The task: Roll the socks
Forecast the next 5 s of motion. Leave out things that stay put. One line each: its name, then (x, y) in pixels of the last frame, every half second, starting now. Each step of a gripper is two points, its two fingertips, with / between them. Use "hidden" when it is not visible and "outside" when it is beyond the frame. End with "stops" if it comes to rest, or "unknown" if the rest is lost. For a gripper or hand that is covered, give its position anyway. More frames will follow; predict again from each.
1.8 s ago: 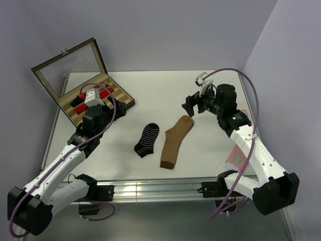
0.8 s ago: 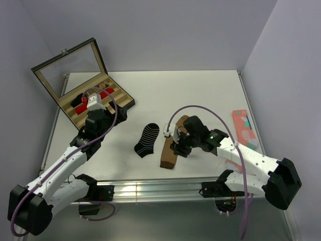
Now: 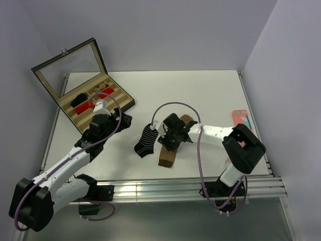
brown sock: (174, 140) (164, 131) (161, 125) (165, 124) (166, 123) (166, 123) (166, 123) (166, 122) (167, 122) (169, 124) (169, 124)
black striped sock: (147, 140) (141, 134) (137, 130) stops
robot's left gripper: (118, 122)/(131, 117) (117, 123)/(130, 118) (115, 122)/(128, 117) (114, 120)/(127, 115) (111, 116)/(124, 111) (109, 116)/(122, 110) (110, 116)/(123, 110) (112, 117)/(124, 112) (125, 116)/(133, 115) (146, 122)/(151, 123) (157, 132)/(160, 134)
robot's right gripper: (168, 149)/(170, 144) (153, 137)/(157, 132) (157, 132)/(160, 127) (156, 138)/(160, 132) (152, 148)/(154, 142) (151, 149)/(154, 143) (151, 148)/(153, 144) (157, 143)/(157, 143) (160, 141)/(160, 141) (164, 145)/(164, 145) (165, 145)/(165, 145)

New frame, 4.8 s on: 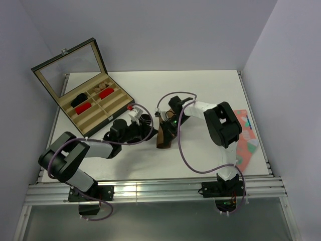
robot's left gripper: (154, 128)/(158, 131) (159, 134)/(162, 137) (161, 139)/(164, 142) (162, 141)/(164, 143) (162, 142)/(165, 144) (163, 142)/(165, 144) (165, 142)/(165, 142) (167, 140)/(167, 140) stops
robot's right gripper: (165, 145)/(165, 145) (165, 145)/(165, 145) (166, 144)/(166, 144) (167, 144)/(167, 144) (167, 143)/(167, 143) (167, 143)/(167, 143) (168, 142)/(168, 142) (170, 136)/(173, 135) (172, 136)/(175, 134) (172, 137)/(175, 136) (172, 139)/(175, 137)

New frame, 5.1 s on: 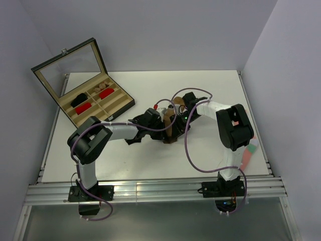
brown sock: (172, 119) (172, 119) (172, 119) (172, 119) (172, 119) (172, 119) (172, 118) (171, 117) (168, 116) (163, 116) (158, 117)
robot's left gripper: (168, 139)/(168, 139) (168, 139)/(168, 139) (167, 139)/(171, 139) (167, 139)/(171, 140) (167, 139)/(170, 140) (169, 139)/(169, 139) (169, 139)/(169, 139) (168, 139)/(168, 139) (163, 136)/(163, 136) (155, 134)/(155, 134) (153, 136)/(153, 136)
robot's right gripper: (172, 138)/(175, 137) (174, 138)/(174, 138) (175, 139)/(175, 139) (175, 139)/(175, 139) (175, 139)/(175, 139) (175, 138)/(175, 138) (178, 126)/(180, 125) (180, 127)/(182, 125) (173, 132)/(174, 131) (168, 132)/(169, 130) (163, 136)/(163, 134)

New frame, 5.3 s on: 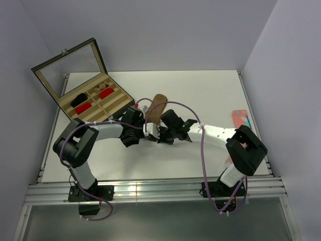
brown sock: (155, 117) (154, 120) (154, 122) (153, 123) (153, 124) (153, 124) (153, 124) (152, 127) (152, 133) (155, 135) (157, 135)
black striped sock: (134, 132) (132, 133) (131, 135) (130, 135) (130, 136) (130, 136) (130, 136) (127, 138) (123, 142) stops
robot's left gripper: (153, 138)/(153, 138) (152, 141)/(152, 141) (151, 144)/(151, 144) (151, 144)/(151, 144) (150, 144)/(150, 144) (150, 144)/(150, 144) (151, 145)/(151, 145) (151, 146)/(151, 146) (153, 156)/(153, 156) (159, 157)/(159, 157) (159, 157)/(159, 157)
robot's right gripper: (160, 142)/(160, 140) (155, 147)/(155, 144) (155, 146)/(154, 143) (155, 145)/(155, 142) (156, 146)/(155, 141) (158, 147)/(156, 141) (159, 147)/(157, 141) (158, 145)/(158, 143) (164, 147)/(164, 146) (173, 153)/(172, 149) (170, 158)/(168, 154)

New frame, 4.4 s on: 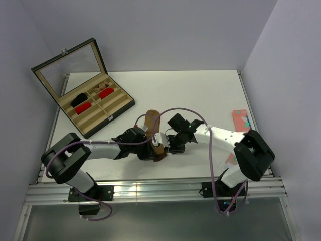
brown sock: (154, 136) (157, 135) (159, 135) (159, 135) (160, 135) (160, 135) (161, 134) (163, 134) stops
robot's left gripper: (157, 157)/(157, 157) (159, 157)/(159, 157) (158, 158)/(158, 158) (157, 159)/(157, 159) (157, 159)/(157, 159) (156, 157)/(157, 156) (156, 149)/(159, 148) (156, 145)/(160, 145) (159, 145)/(163, 145) (162, 146)/(166, 149) (164, 150)/(168, 152)
robot's right gripper: (172, 153)/(171, 149) (170, 157)/(169, 153) (165, 159)/(163, 155) (165, 160)/(163, 157) (164, 158)/(163, 157) (165, 156)/(165, 155) (169, 155)/(169, 154) (171, 152)/(171, 152) stops

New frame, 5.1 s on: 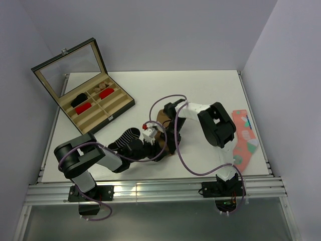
brown sock: (164, 134) (164, 134) (164, 134) (161, 135) (160, 136) (161, 137) stops
robot's left gripper: (164, 150)/(168, 153) (164, 152)/(167, 154) (167, 153)/(168, 153) (168, 153)/(169, 154) (165, 155)/(165, 155) (163, 156)/(164, 156) (163, 158)/(164, 158) (163, 159)/(163, 158) (162, 159)/(163, 158) (156, 156)/(159, 154) (147, 151)/(150, 150)
robot's right gripper: (172, 153)/(172, 153) (172, 153)/(172, 153) (172, 153)/(172, 152) (173, 143)/(175, 139) (181, 140)/(183, 135) (177, 155)/(176, 147) (171, 161)/(169, 154) (170, 163)/(167, 156) (167, 159)/(167, 157) stops

